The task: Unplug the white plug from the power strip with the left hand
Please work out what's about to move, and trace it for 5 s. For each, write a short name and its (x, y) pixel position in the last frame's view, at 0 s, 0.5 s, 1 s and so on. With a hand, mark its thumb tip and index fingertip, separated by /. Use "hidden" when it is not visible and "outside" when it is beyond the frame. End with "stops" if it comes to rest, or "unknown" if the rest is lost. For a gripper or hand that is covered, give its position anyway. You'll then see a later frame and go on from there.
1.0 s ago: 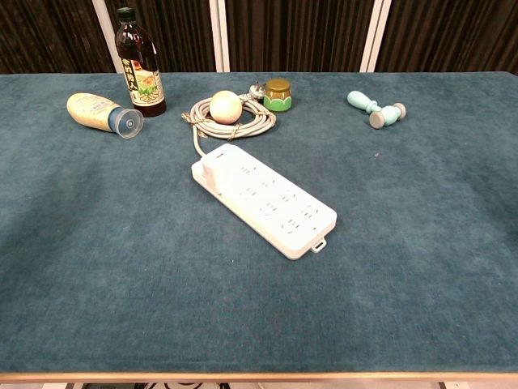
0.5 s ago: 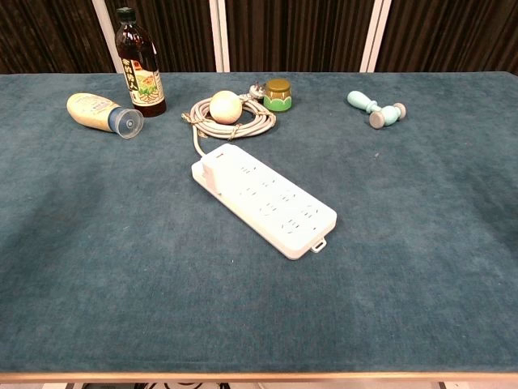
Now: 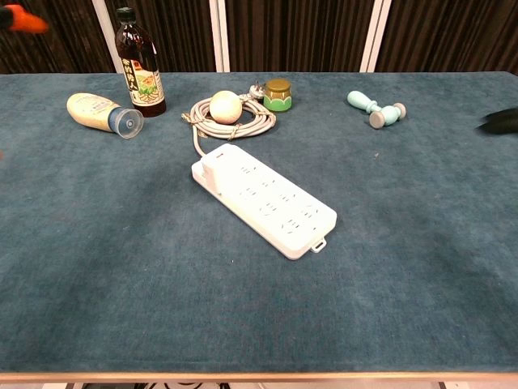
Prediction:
left robot hand: (2, 155)/(47, 28) (147, 150)/(198, 46) (200, 168)/(254, 75) (218, 187)/(272, 113) (218, 191)/(267, 133) (209, 193)/(254, 144) (209, 195)/(245, 156) (211, 198)/(242, 163) (216, 199)/(242, 169) (216, 197)/(242, 168) (217, 192)/(243, 162)
right robot hand: (516, 212)/(478, 128) (385, 284)/(321, 217) (339, 285)/(284, 225) (325, 289)/(274, 233) (329, 290)/(277, 231) (332, 290)/(280, 231) (333, 289)/(282, 229) stops

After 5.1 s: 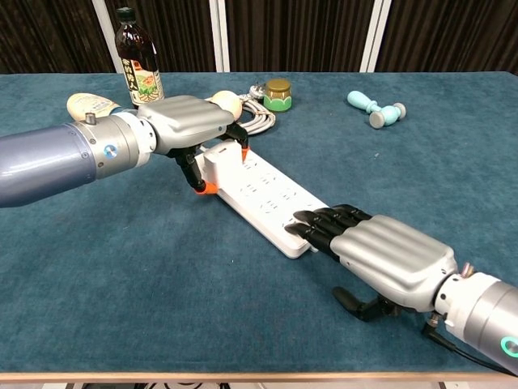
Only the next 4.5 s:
white plug adapter: (223, 164) (228, 160) (231, 158) (235, 154) (241, 144) (250, 125) (230, 99) (153, 135) (112, 181) (106, 208)
left robot hand: (217, 190)/(244, 160) (219, 186)/(247, 156) (222, 183)/(250, 153) (224, 180)/(254, 147) (229, 170)/(261, 135) (240, 154)/(271, 119) (223, 130)/(252, 91) (145, 158)/(172, 116) (80, 174)/(109, 115) (44, 172)/(77, 97)
right robot hand: (333, 289)/(284, 228) (333, 289)/(285, 229) (333, 289)/(285, 230) (333, 290)/(285, 232) (331, 294)/(282, 235) (326, 299)/(276, 241) (327, 282)/(279, 224) (405, 187)/(362, 117) (467, 165)/(425, 89) outside

